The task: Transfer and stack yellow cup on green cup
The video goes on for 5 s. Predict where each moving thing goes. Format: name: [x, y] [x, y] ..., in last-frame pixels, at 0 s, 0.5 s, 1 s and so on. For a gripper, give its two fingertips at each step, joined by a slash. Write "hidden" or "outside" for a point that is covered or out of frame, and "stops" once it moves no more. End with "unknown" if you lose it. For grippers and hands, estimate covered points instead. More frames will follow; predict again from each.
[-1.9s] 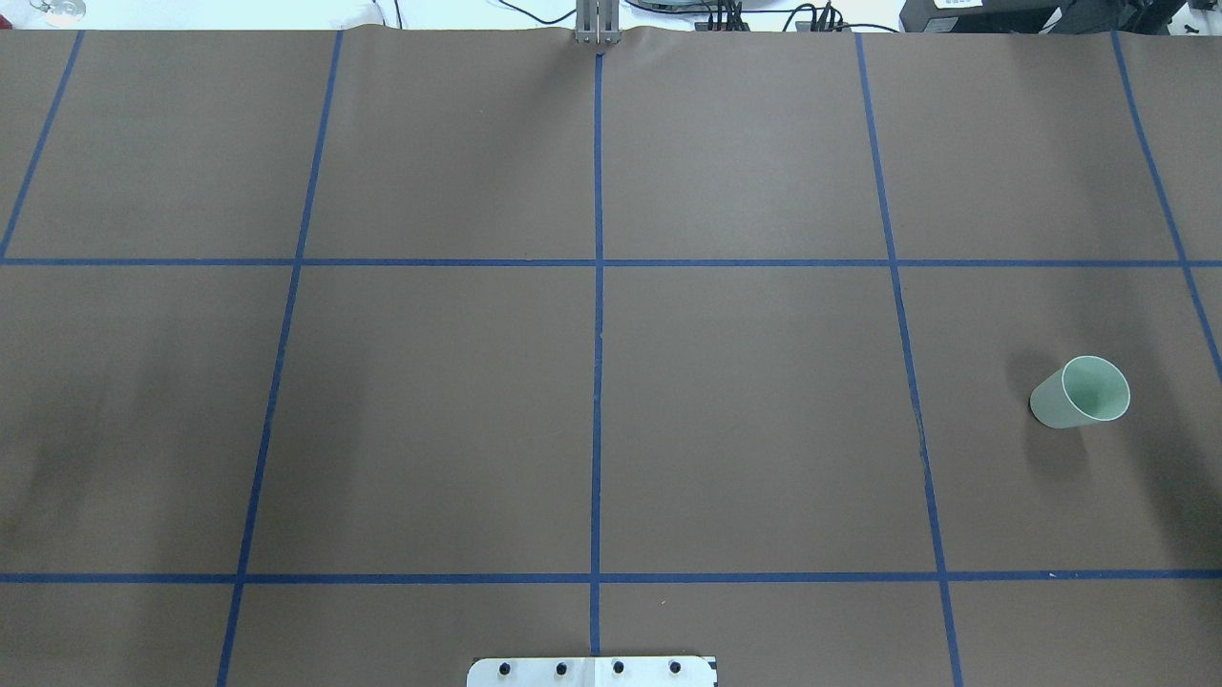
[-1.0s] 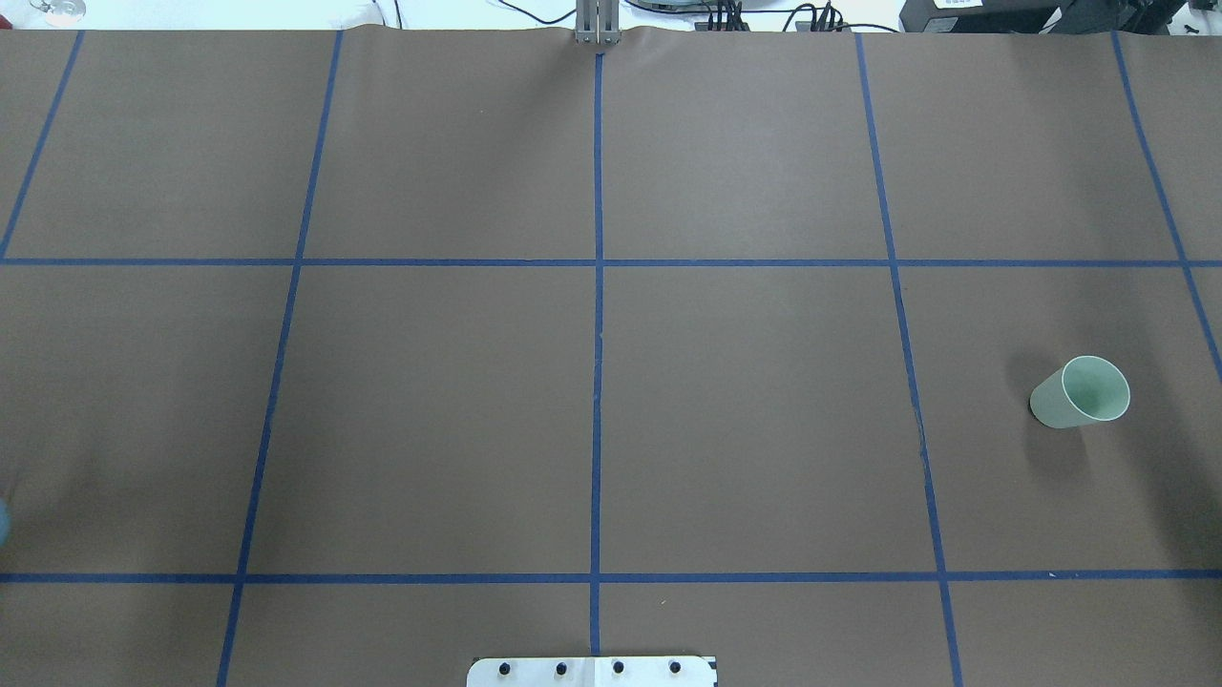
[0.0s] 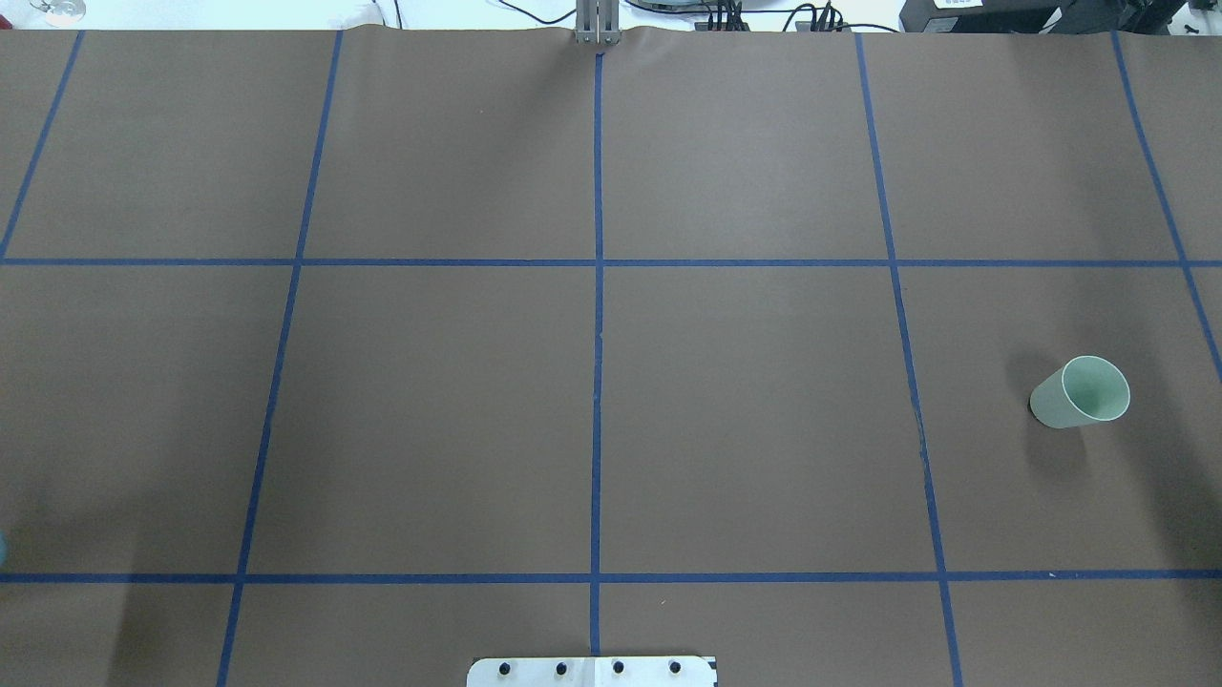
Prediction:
yellow cup: hidden hidden hidden hidden hidden hidden hidden hidden [63, 137] [166, 125] [338, 118]
robot's left gripper: outside outside outside outside outside outside outside outside outside/[60, 203] [153, 150]/[219, 139] [321, 132]/[382, 147]

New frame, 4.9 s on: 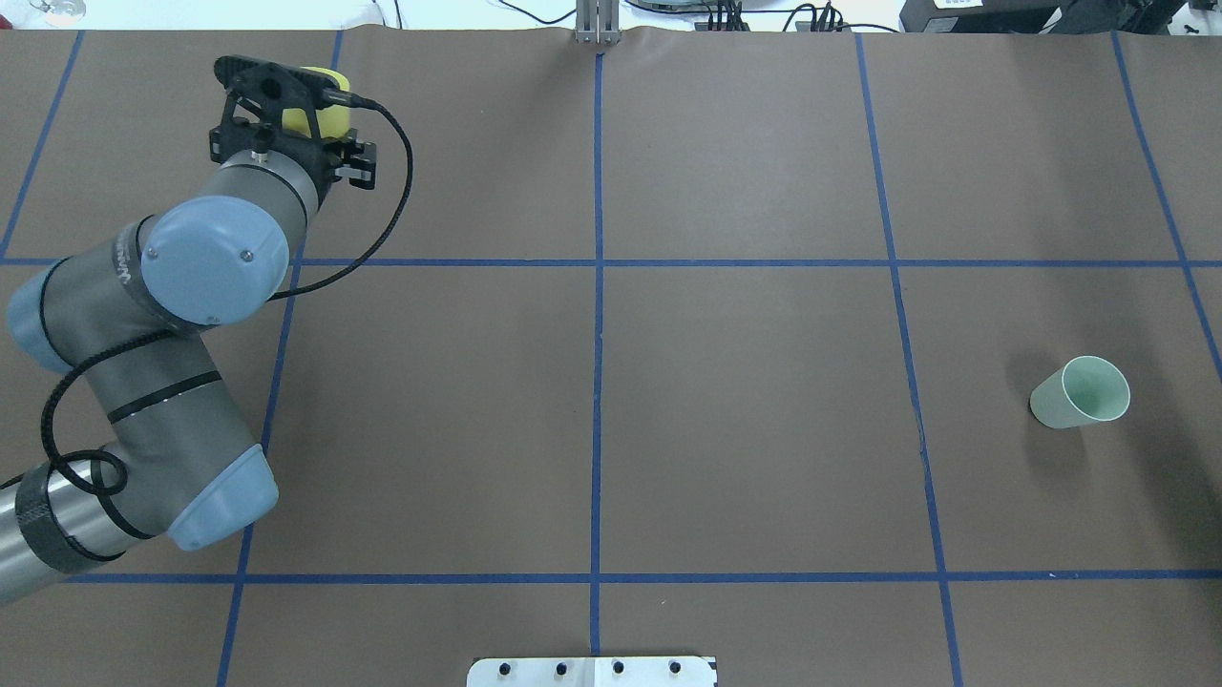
yellow cup: [315, 107] [432, 161] [477, 176] [498, 199] [517, 235] [533, 261] [545, 269] [554, 277] [564, 285] [579, 294] [591, 292]
robot's left gripper: [292, 127]/[355, 140] [421, 175]/[474, 196] [462, 183]/[512, 208] [480, 198]/[521, 239] [510, 238]/[539, 286] [525, 254]/[551, 304] [539, 265]/[564, 317] [552, 276]/[576, 328] [555, 277]/[580, 329] [571, 285]/[595, 338] [584, 283]/[608, 337]
robot's right gripper: outside [1194, 212]/outside [1070, 162]/[1133, 180] [1019, 145]/[1084, 159] [906, 173]/[972, 171] [792, 209]/[860, 201] [711, 243]/[783, 237] [649, 269]/[722, 264] [619, 264]/[694, 265] [606, 267]/[678, 276] [603, 289]/[672, 299]

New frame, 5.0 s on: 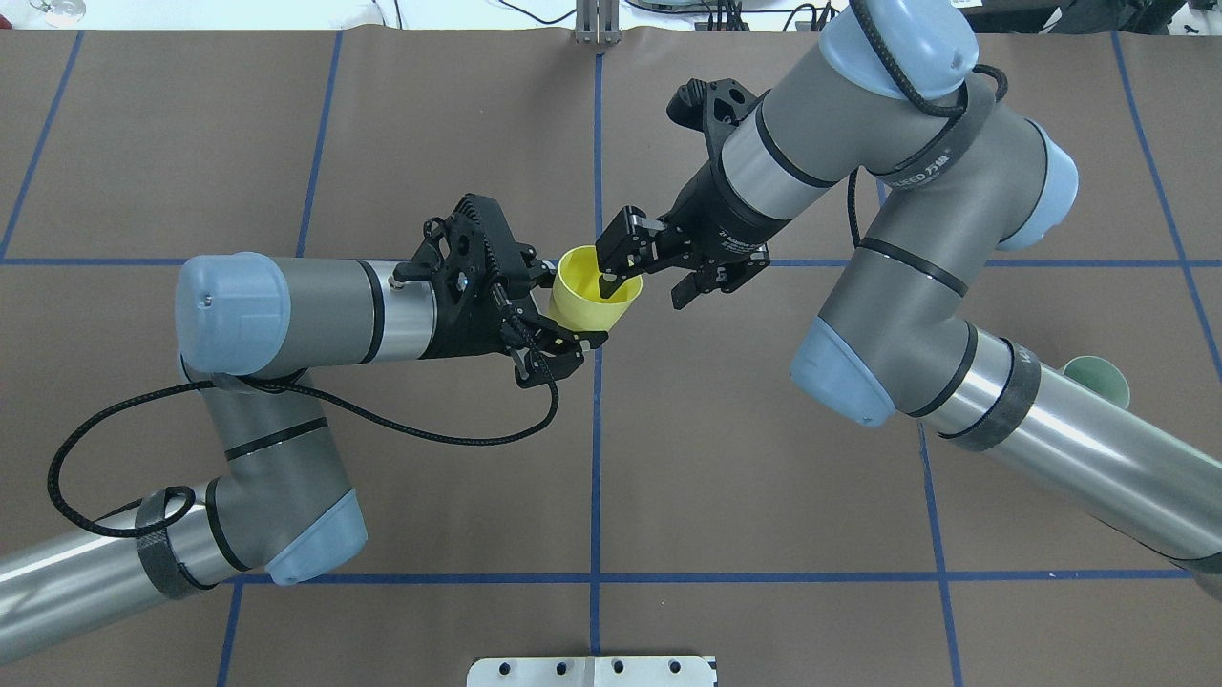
yellow cup: [592, 292] [597, 290] [601, 293] [609, 291] [628, 275] [675, 250] [752, 196] [929, 135] [1018, 205] [1098, 287] [1102, 320]
robot's left gripper: [584, 282]/[608, 337] [588, 281]/[612, 336] [592, 284]/[617, 339] [600, 283]/[625, 339] [621, 264]/[647, 325] [623, 261]/[652, 325] [614, 251]/[649, 320] [587, 241]/[631, 313] [530, 213]/[576, 268] [474, 182]/[521, 222] [426, 181]/[484, 219]
robot's right gripper: [604, 291]/[671, 301] [606, 303]/[667, 312] [610, 308]/[658, 316] [630, 310]/[639, 311] [636, 297]/[645, 299] [689, 272]/[693, 274] [767, 222]/[771, 225] [937, 160]/[941, 163] [1053, 212]/[1057, 214] [1108, 304]/[1113, 305] [1117, 351]/[1121, 351]

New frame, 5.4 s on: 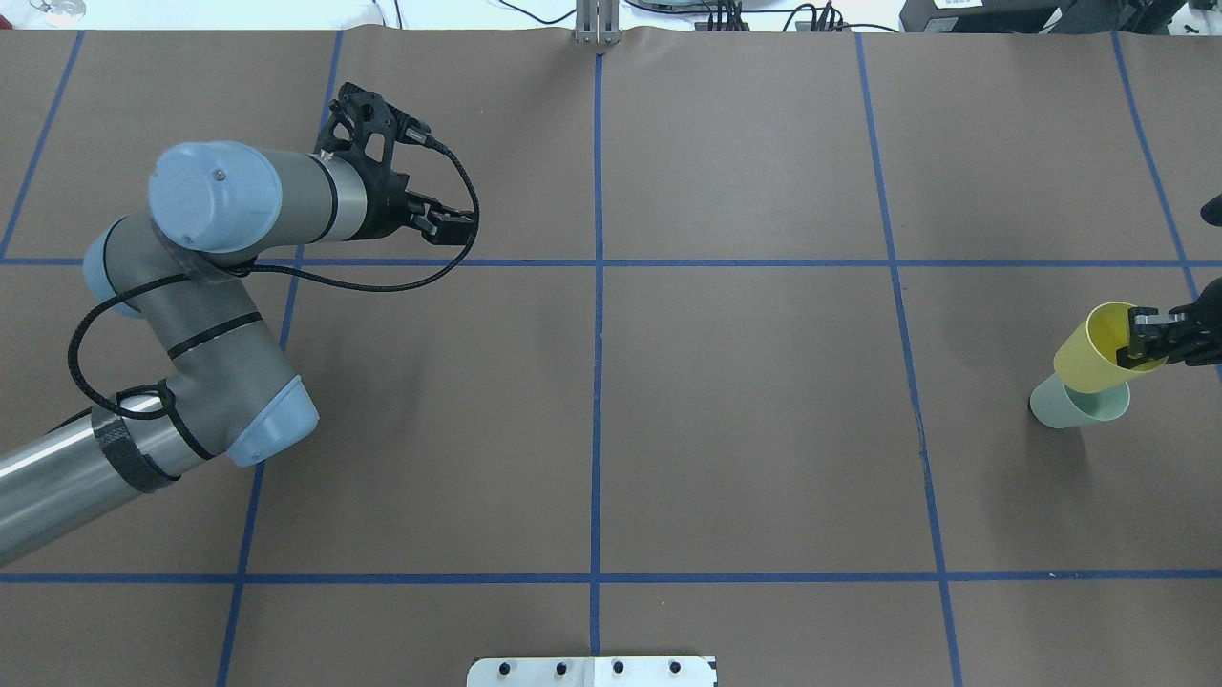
yellow cup: [1106, 349] [1117, 361] [1118, 365] [1114, 370] [1109, 374] [1098, 383] stops
robot's left gripper: [416, 186]/[475, 221] [417, 189]/[477, 222] [418, 190]/[477, 223] [420, 188]/[479, 221] [420, 188]/[480, 220] [421, 188]/[481, 220] [367, 176]/[426, 205] [165, 143]/[228, 170] outside/[55, 197] outside outside
robot's right gripper: [1120, 361]/[1124, 362] [1131, 373]/[1135, 374] [1133, 377]/[1138, 378] [1134, 379]/[1139, 380] [1135, 381]/[1140, 382] [1123, 381]/[1151, 386] [1107, 355]/[1186, 369] [1152, 306]/outside [1173, 268]/outside [1217, 253]/outside outside

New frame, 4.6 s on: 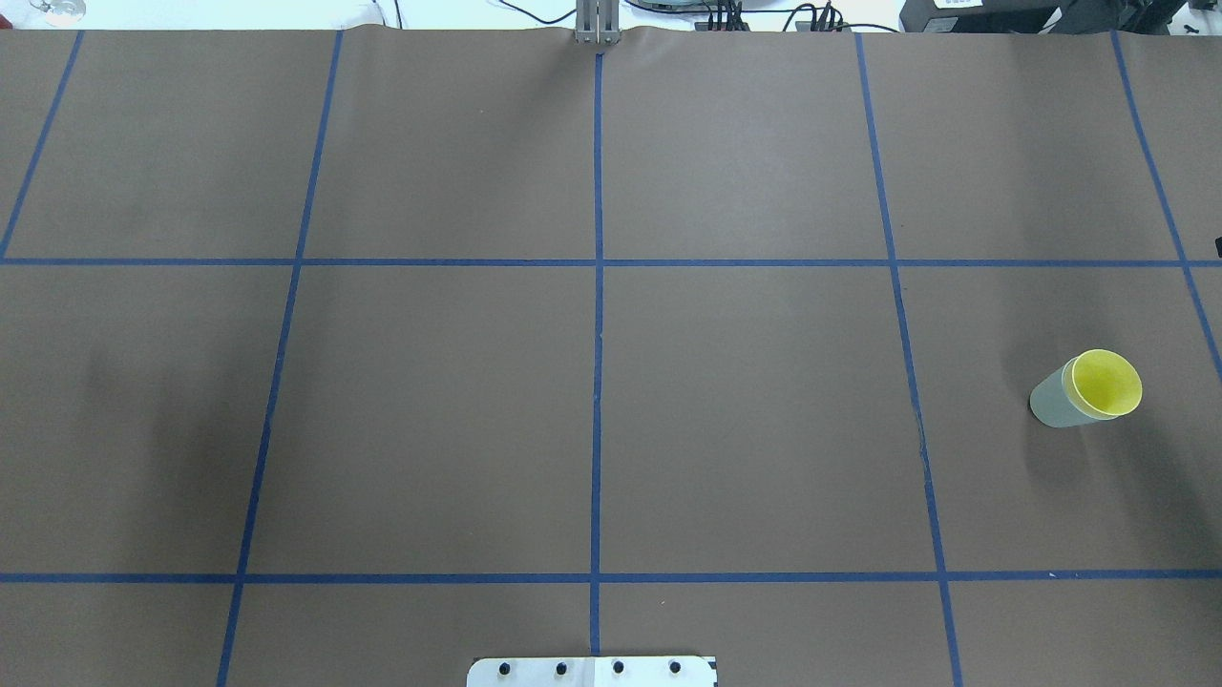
robot's right gripper: [1219, 251]/outside outside outside outside outside outside outside outside outside outside outside

